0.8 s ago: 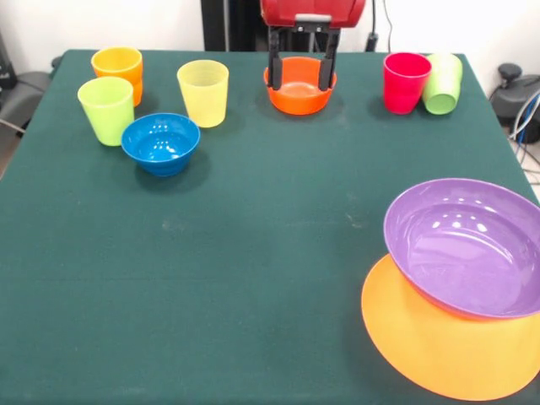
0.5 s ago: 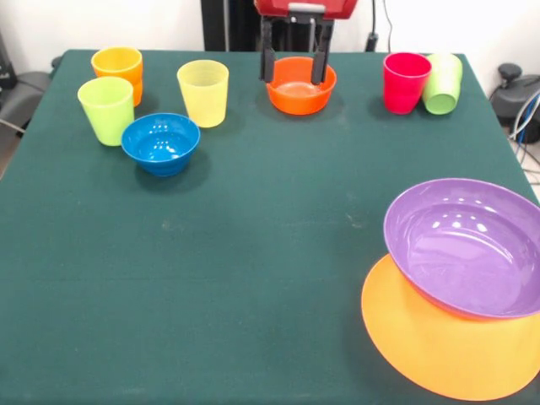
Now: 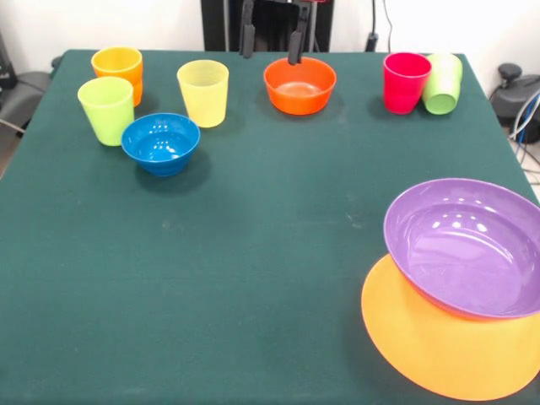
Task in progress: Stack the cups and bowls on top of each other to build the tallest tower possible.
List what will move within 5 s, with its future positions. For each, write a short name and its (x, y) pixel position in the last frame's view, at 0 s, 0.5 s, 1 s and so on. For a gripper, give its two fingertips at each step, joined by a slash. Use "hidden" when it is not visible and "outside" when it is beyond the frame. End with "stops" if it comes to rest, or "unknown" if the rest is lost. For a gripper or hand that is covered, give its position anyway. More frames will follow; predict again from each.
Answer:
orange bowl: (300, 85) (300, 85) (300, 85) (300, 85) (300, 85) (300, 85) (300, 85) (300, 85) (295, 81) (289, 75) (281, 60)
red gripper with black fingers: (247, 57)/(294, 63) (247, 60)/(288, 68) (237, 78)/(273, 88) (261, 87)/(295, 97) (283, 79)/(317, 89) (287, 76)/(321, 85) (287, 87)/(320, 96) (293, 89)/(322, 100) (293, 87)/(321, 99) (293, 87)/(318, 99) (297, 74)/(310, 82)

